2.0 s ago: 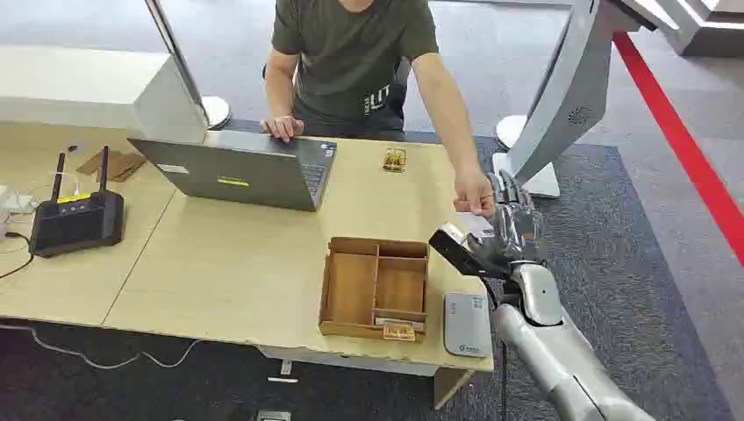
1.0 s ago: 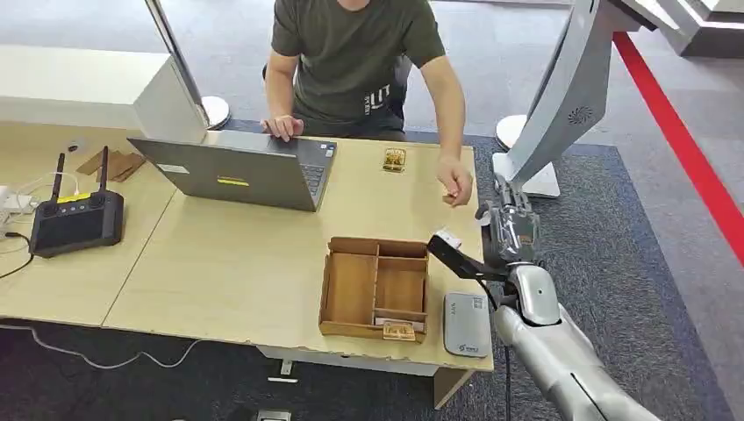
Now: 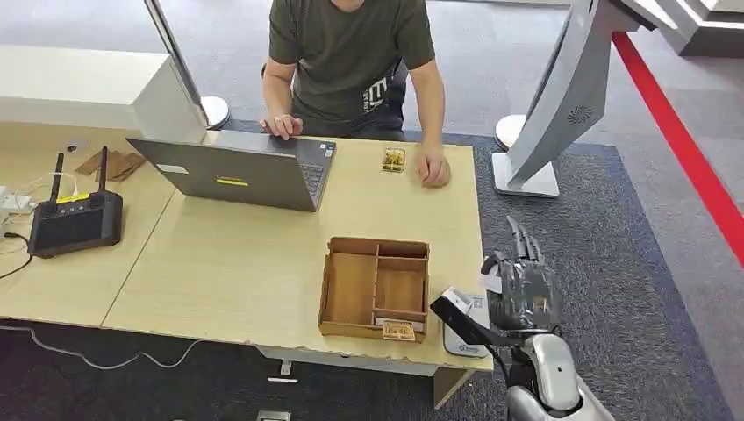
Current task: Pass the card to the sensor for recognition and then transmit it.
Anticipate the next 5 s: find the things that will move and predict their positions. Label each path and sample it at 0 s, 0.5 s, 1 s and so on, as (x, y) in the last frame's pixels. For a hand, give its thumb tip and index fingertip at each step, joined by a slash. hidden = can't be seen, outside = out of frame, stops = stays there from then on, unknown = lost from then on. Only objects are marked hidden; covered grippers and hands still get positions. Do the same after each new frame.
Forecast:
white card: (496, 285) (484, 302) (473, 318) (468, 324) (464, 330) (465, 326) (468, 320) (479, 299) (489, 241) (489, 197) (473, 197)
robot hand: (491, 283)/(484, 271) (481, 301)/(473, 289) (472, 318)/(463, 305) (469, 325)/(460, 313) (466, 332)/(456, 321) (465, 329)/(456, 317) (465, 323)/(457, 311) (479, 300)/(471, 288) (487, 242)/(479, 230) (488, 201)/(480, 190) (475, 204)/(467, 193)
human hand on the right: (423, 176)/(427, 184) (423, 176)/(427, 184) (423, 176)/(427, 184) (423, 176)/(427, 184) (423, 176)/(427, 184) (423, 176)/(427, 184) (423, 176)/(427, 184) (422, 176)/(425, 184) (422, 176)/(425, 184) (425, 148)/(438, 162) (440, 174)/(457, 190)

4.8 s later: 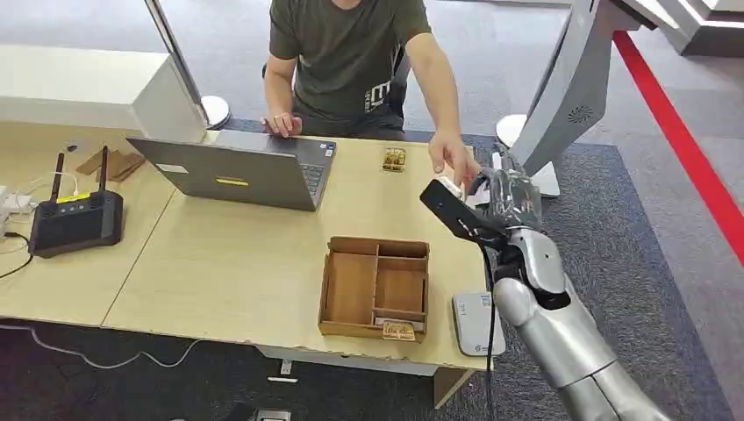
white card: (479, 197) (465, 199) (451, 188) (434, 167) (421, 150) hidden hidden hidden hidden hidden hidden
robot hand: (479, 201)/(471, 191) (468, 207)/(460, 195) (457, 209)/(460, 183) (464, 247)/(482, 188) (464, 283)/(492, 200) (437, 316)/(451, 233) (410, 348)/(409, 266) (394, 368)/(384, 288) (394, 369)/(383, 294) (391, 368)/(381, 297) (387, 368)/(379, 298)
human hand on the right: (438, 170)/(458, 185) (443, 181)/(455, 199) (435, 160)/(442, 181) (425, 149)/(433, 159) (417, 141)/(426, 144) (417, 148)/(424, 155) (416, 155)/(421, 167) (416, 159)/(420, 173) stops

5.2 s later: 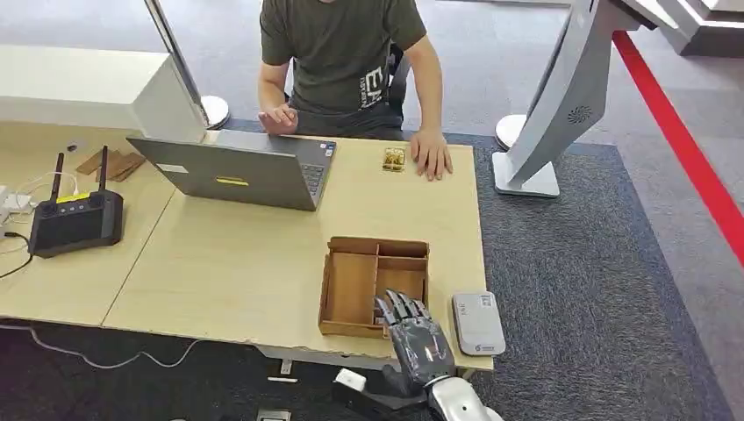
small tan patterned card: (399, 331) (399, 331) (399, 331) (399, 331) (399, 331) (400, 329) (407, 312) (418, 286) hidden hidden hidden
robot hand: (386, 367)/(378, 299) (394, 359)/(388, 291) (398, 352)/(394, 285) (394, 352)/(392, 285) (396, 349)/(394, 294) (401, 339)/(398, 309) (408, 319)/(403, 300) (415, 286)/(410, 271) (414, 262)/(409, 247) (413, 238)/(408, 224) (411, 219)/(405, 205)
human hand on the right: (414, 158)/(418, 173) (413, 158)/(418, 174) (413, 158)/(418, 174) (413, 158)/(418, 174) (413, 158)/(418, 174) (413, 158)/(418, 174) (413, 159)/(418, 174) (411, 158)/(417, 173) (402, 153)/(407, 168) (392, 148)/(397, 163) (384, 152)/(390, 166)

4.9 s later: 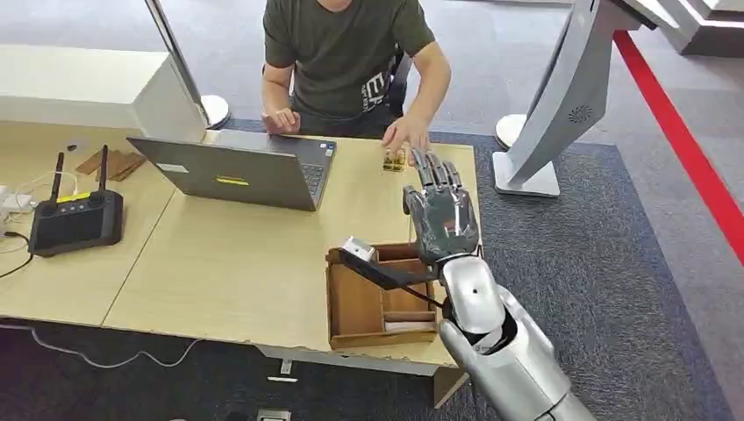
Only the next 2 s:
robot hand: (413, 219)/(407, 205) (406, 223)/(400, 207) (399, 228)/(392, 202) (408, 233)/(410, 175) (467, 217)/(525, 178)
human hand on the right: (385, 144)/(389, 159) (383, 184)/(393, 194) (379, 207)/(393, 217) (374, 165)/(383, 187) (387, 121)/(393, 128)

